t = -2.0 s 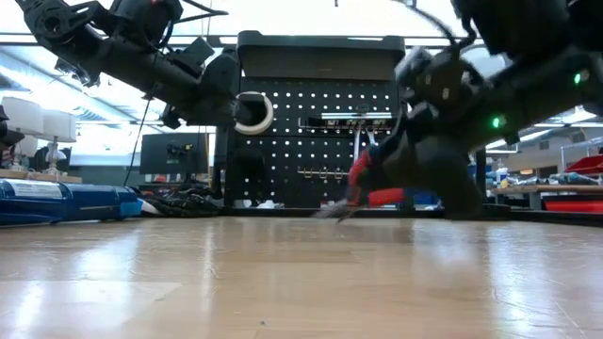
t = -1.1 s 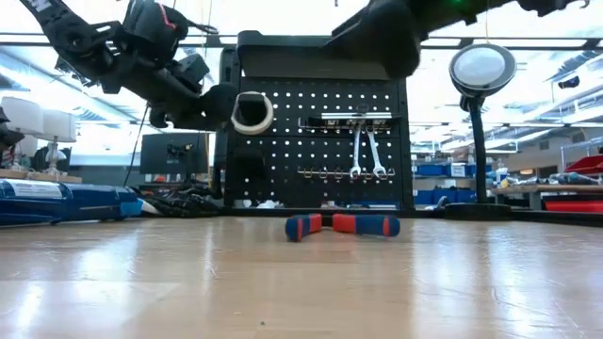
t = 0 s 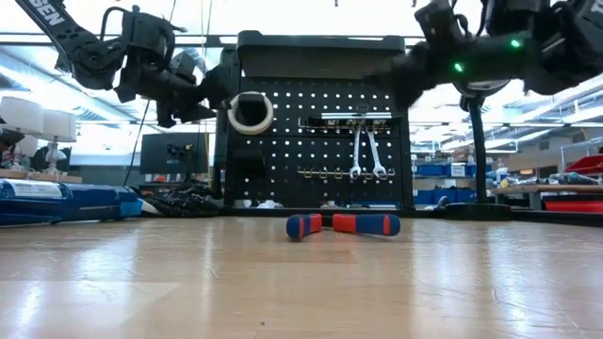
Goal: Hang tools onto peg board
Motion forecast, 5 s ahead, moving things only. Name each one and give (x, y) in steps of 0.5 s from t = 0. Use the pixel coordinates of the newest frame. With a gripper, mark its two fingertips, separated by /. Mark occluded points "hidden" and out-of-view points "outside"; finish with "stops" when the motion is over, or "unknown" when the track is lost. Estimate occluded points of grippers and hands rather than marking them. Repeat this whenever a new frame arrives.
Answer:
masking tape roll: (251, 113) (251, 113) (251, 113) (249, 115) (249, 114) (250, 112) (251, 105) (252, 101) (247, 105) (248, 109) (255, 156)
robot's left gripper: (218, 112)/(232, 105) (223, 109)/(239, 104) (225, 117)/(240, 113) (228, 112)/(237, 112) (232, 112)/(234, 112) (234, 113)/(236, 112) (236, 111)/(237, 110) (239, 105)/(240, 104) (231, 106)/(233, 106) (229, 100)/(231, 101) (244, 153)/(245, 153)
robot's right gripper: (363, 79)/(375, 70) (359, 85)/(370, 78) (359, 89)/(370, 82) stops

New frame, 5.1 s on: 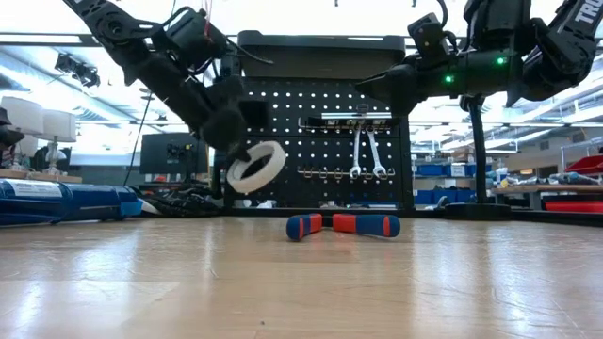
masking tape roll: (256, 168) (259, 196) (262, 220) (265, 220) stops
small clear plastic case: (363, 110) (363, 110) (363, 110) (363, 110) (363, 110) (363, 110) (363, 110) (363, 110) (363, 110) (363, 110) (352, 103)
robot's left gripper: (247, 157)/(247, 158) (266, 180)/(266, 180) (276, 205)/(275, 207) (305, 162)/(305, 165) (298, 158)/(300, 161) (294, 154)/(296, 157) (296, 148)/(299, 151) (295, 151)/(298, 154) (295, 152)/(298, 154) (294, 152)/(297, 155) (289, 153)/(294, 157)
robot's right gripper: (356, 88)/(365, 82) (356, 92)/(365, 85) (358, 105)/(367, 97) (350, 106)/(359, 93) (357, 101)/(360, 86) (364, 104)/(362, 89) (342, 105)/(341, 90) (355, 113)/(355, 100) (359, 115)/(359, 107) (360, 111)/(359, 107) (350, 97)/(350, 93)

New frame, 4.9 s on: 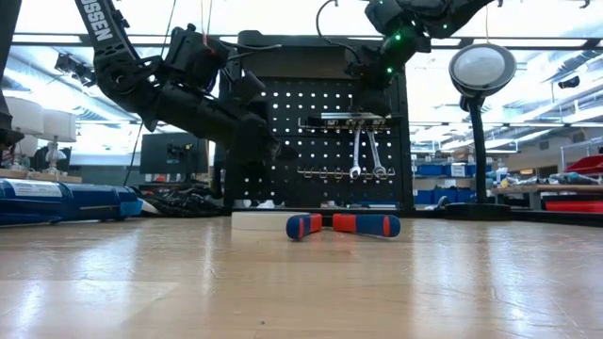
small clear plastic case: (355, 108) (338, 82) (363, 113) (390, 188) (405, 225) (407, 231) stops
robot's left gripper: (293, 153)/(296, 156) (274, 154)/(282, 159) (291, 150)/(296, 152) (293, 148)/(297, 151) (291, 151)/(296, 154) (292, 148)/(297, 151) (291, 148)/(297, 151) (290, 152)/(295, 155) stops
robot's right gripper: (353, 104)/(353, 100) (340, 75)/(340, 72) (366, 95)/(361, 102) (390, 188)/(384, 198) (368, 151)/(362, 162) (355, 113)/(354, 99) (356, 113)/(357, 100) (350, 121)/(352, 109) (353, 121)/(353, 115) (352, 117)/(352, 115) (351, 116)/(352, 110)

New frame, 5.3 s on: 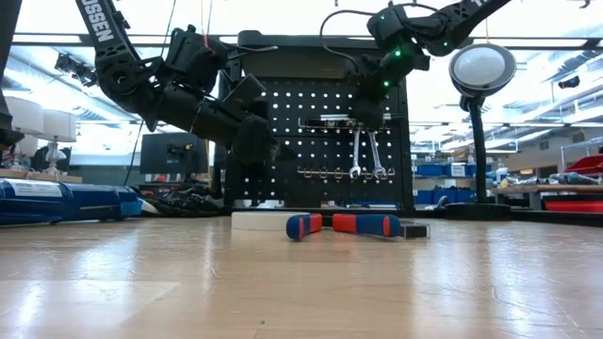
robot's right gripper: (349, 116)/(350, 107) (355, 121)/(356, 112) (358, 114)/(359, 105) (358, 117)/(360, 108) (351, 107)/(355, 101) (362, 111)/(365, 104) (351, 113)/(353, 105) (344, 114)/(345, 107) (355, 121)/(355, 113) (361, 125)/(361, 117) (360, 121)/(360, 117)

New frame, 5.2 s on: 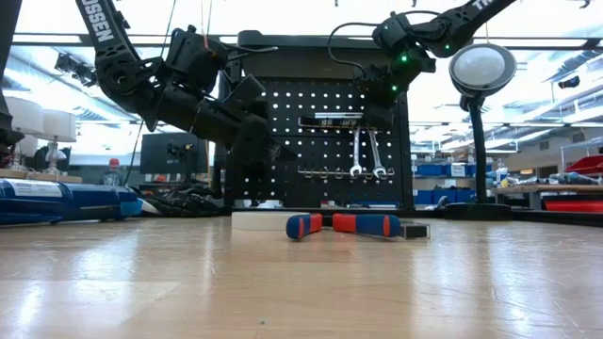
black and silver spirit level: (350, 121) (347, 113) (344, 105) (351, 108) (351, 128) (358, 174) (356, 187) (366, 210) (369, 219) stops
robot's left gripper: (289, 153)/(294, 156) (289, 153)/(294, 156) (289, 152)/(295, 155) (286, 153)/(293, 156) (285, 147)/(292, 150) (287, 144)/(294, 148) (290, 133)/(297, 137) (289, 135)/(297, 139) (290, 132)/(298, 136) (302, 116)/(309, 121) (301, 126)/(307, 130)
robot's right gripper: (359, 121)/(360, 116) (355, 119)/(356, 114) (353, 106)/(354, 101) (360, 109)/(360, 105) (362, 121)/(362, 119) (372, 167)/(372, 168) (371, 178)/(371, 179) (365, 173)/(367, 175) (356, 149)/(364, 147) (351, 118)/(360, 116) (354, 139)/(365, 136)

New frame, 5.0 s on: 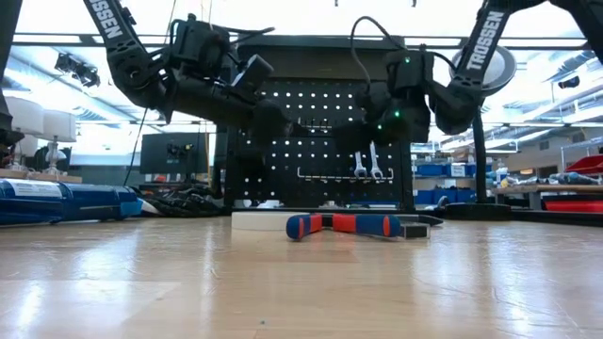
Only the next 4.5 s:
robot's right gripper: (354, 139)/(365, 136) (364, 143)/(376, 140) (359, 151)/(371, 149) (367, 145)/(379, 143) (366, 140)/(378, 139) (367, 141)/(378, 140) (364, 144)/(376, 143) (362, 144)/(373, 142) (366, 147)/(378, 145) (368, 147)/(377, 147)

